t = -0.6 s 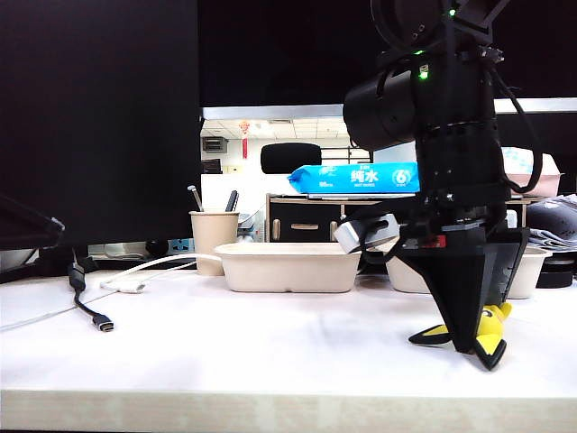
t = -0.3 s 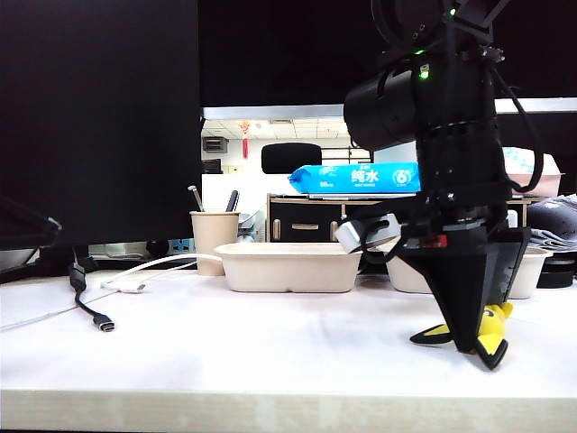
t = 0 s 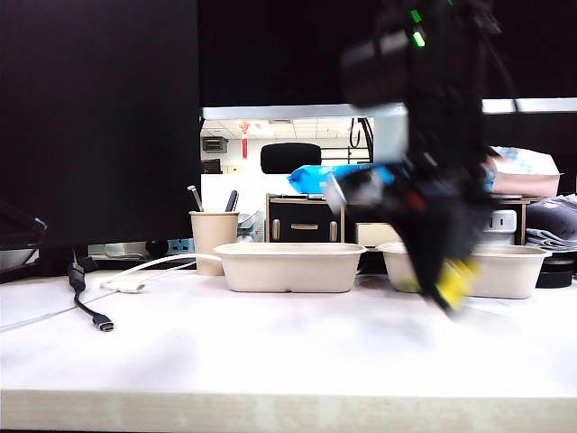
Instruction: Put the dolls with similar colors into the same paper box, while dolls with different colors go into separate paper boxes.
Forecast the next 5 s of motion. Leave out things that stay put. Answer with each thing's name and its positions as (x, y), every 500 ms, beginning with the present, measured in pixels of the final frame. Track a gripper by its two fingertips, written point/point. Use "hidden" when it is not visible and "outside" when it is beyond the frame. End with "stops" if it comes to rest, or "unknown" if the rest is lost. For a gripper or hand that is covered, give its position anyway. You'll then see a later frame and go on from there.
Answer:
yellow Pikachu plush doll: (444, 281) (364, 242) (302, 216) (303, 219) (306, 218) hidden hidden hidden hidden hidden hidden
robot's left gripper: (55, 236)/(55, 236) (26, 207)/(26, 207) outside outside outside outside outside outside outside stops
robot's right gripper: (436, 305)/(458, 291) (333, 213)/(359, 207) (282, 223)/(308, 217) (289, 231)/(315, 222) (289, 226)/(317, 216) (285, 228)/(329, 213) (310, 178)/(311, 177) (326, 112)/(328, 112) (446, 12)/(447, 12) outside outside

